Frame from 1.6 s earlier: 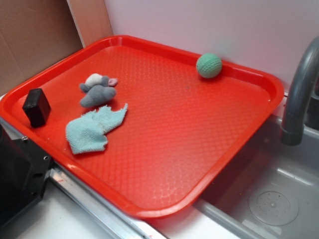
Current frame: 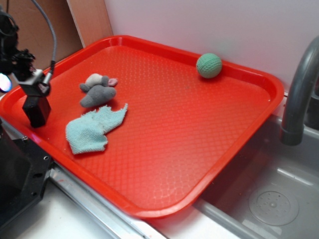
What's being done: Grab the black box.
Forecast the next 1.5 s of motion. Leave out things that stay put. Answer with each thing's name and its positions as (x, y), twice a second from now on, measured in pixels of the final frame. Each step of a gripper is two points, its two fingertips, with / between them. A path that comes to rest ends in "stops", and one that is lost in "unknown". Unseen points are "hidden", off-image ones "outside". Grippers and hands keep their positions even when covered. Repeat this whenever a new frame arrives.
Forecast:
black box: (37, 108) (44, 108) (46, 101) (43, 34)
robot's right gripper: (11, 82)/(44, 84) (49, 105)/(81, 108) (54, 104)/(76, 107) (57, 33)/(75, 35)

